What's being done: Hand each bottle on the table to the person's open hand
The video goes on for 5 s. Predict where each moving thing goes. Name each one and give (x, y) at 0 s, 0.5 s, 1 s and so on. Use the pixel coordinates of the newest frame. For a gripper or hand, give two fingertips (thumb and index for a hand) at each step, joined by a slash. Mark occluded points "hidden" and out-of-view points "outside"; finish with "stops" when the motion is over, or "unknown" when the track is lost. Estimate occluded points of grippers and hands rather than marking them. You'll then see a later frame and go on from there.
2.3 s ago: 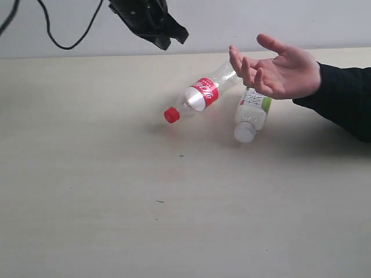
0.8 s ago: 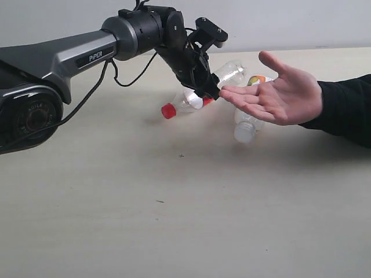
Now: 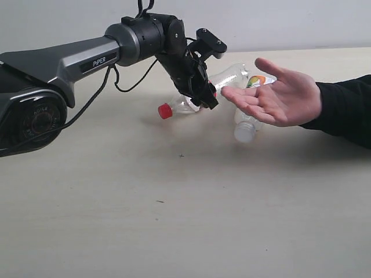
clear cola bottle with red label and cap: (205, 90) (208, 75) (211, 60) (227, 57) (261, 71) (289, 84) (286, 92) (282, 99) (279, 101) (275, 103) (272, 104)
black robot gripper: (204, 107)/(195, 93) (214, 87)/(195, 77) (224, 66)/(194, 61) (243, 60)/(208, 60) (277, 73)/(242, 80) (304, 85)/(269, 97) (300, 91)/(266, 103) (296, 97)/(263, 109) (298, 93)/(255, 109) (301, 86)/(245, 108) (304, 80)/(236, 107)
person's hand: (257, 61)/(223, 89) (256, 62)/(222, 88) (256, 63)/(221, 88) (256, 64)/(220, 88) outside outside outside outside outside outside (255, 80)/(227, 96)

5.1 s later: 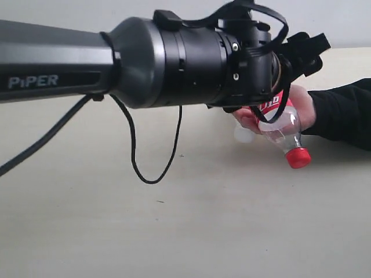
clear cola bottle with red label and cap: (271, 104) (286, 96) hidden hidden hidden hidden hidden hidden hidden hidden hidden
black robot gripper: (304, 78)/(234, 107) outside (134, 129)/(136, 66) (103, 128)/(114, 67) (49, 127)/(79, 68) (16, 129)/(56, 72) (61, 144)/(81, 90) (100, 147)/(102, 101) (131, 115)/(125, 89) (216, 119)/(209, 97) (235, 140)/(228, 122)
person's hand: (255, 80)/(227, 96) (268, 72)/(240, 81) outside outside outside outside outside (296, 19)/(271, 47) (254, 64)/(219, 95) (257, 64)/(219, 99) (262, 55)/(222, 80)

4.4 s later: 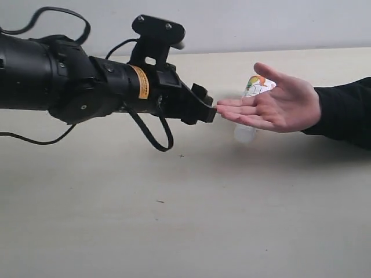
white-capped bottle with fruit label: (254, 107) (254, 107) (254, 107) (254, 107) (250, 104) (238, 100) (225, 99) (217, 97) (213, 100) (213, 102) (211, 104)
black robot gripper: (212, 115)/(205, 92) (231, 135)/(224, 117) (249, 144)/(244, 127) (263, 143)/(258, 126) (255, 137)/(247, 123) (243, 132)/(235, 120) (230, 123)/(221, 111) (222, 117)/(214, 103) (217, 122)/(210, 107) (214, 131)/(207, 116) (210, 136)/(203, 122)
person's hand: (256, 66)/(219, 103) (261, 57)/(221, 83) (262, 54)/(225, 80) (260, 56)/(227, 85) (259, 56)/(226, 85) (259, 56)/(222, 83) (259, 57)/(220, 80) (260, 57)/(221, 78) (259, 60)/(224, 80) (258, 63)/(223, 83) (257, 65)/(223, 84)

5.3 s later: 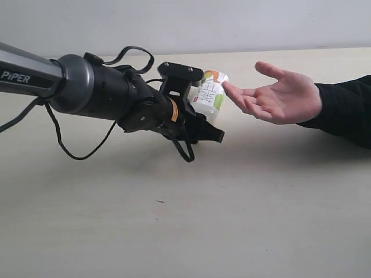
white-capped bottle with fruit label: (207, 102) (196, 97) (191, 96) (190, 96) (190, 96) (191, 97) (191, 97) (192, 98) (192, 100) (188, 102) (185, 104)
black robot gripper: (206, 131)/(199, 117) (204, 120)/(190, 100) (176, 93)/(179, 68) (150, 78)/(173, 57) (151, 85)/(177, 73) (158, 86)/(181, 73) (160, 93)/(184, 80) (161, 100)/(187, 86) (162, 105)/(187, 91) (164, 108)/(182, 92) (165, 111)/(178, 92)
person's hand: (257, 65)/(224, 83) (257, 65)/(224, 84) (257, 66)/(224, 85) (257, 67)/(224, 85) (256, 68)/(224, 86) (256, 68)/(223, 86) (255, 70)/(223, 88) (254, 71)/(222, 90) stops

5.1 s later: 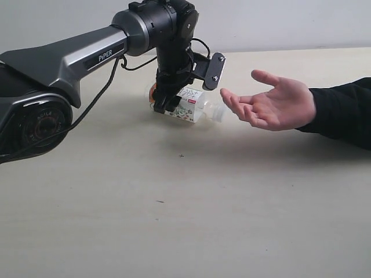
white-capped bottle with fruit label: (184, 104) (182, 94) (188, 65) (209, 39) (237, 56) (265, 73) (285, 89) (294, 96) (287, 105) (280, 112) (280, 113)
black robot gripper: (166, 111)/(177, 93) (167, 105)/(176, 86) (184, 75)/(178, 59) (222, 42)/(193, 33) (253, 57)/(219, 56) (285, 72)/(244, 78) (308, 89)/(262, 95) (316, 94)/(271, 103) (307, 101)/(265, 114) (299, 109)/(257, 121) (304, 109)/(252, 122)
person's hand: (253, 73)/(222, 90) (253, 73)/(222, 90) (253, 73)/(222, 91) (253, 74)/(222, 91) (253, 74)/(223, 91) (253, 74)/(223, 91) (254, 74)/(223, 92) (255, 75)/(224, 94) (256, 79)/(224, 98) (256, 84)/(225, 103) (256, 86)/(226, 106)

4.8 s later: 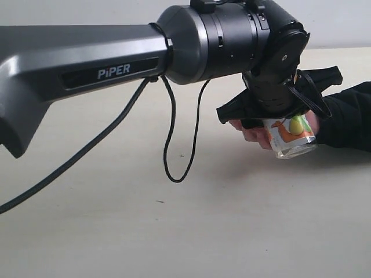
black robot gripper: (300, 110)/(257, 122) (310, 107)/(245, 122) (302, 76)/(242, 95) (259, 46)/(241, 57) outside outside outside outside outside outside outside
person's hand: (256, 86)/(225, 106) (256, 86)/(226, 107) (265, 85)/(227, 103) (272, 84)/(235, 100) outside outside outside outside outside outside outside

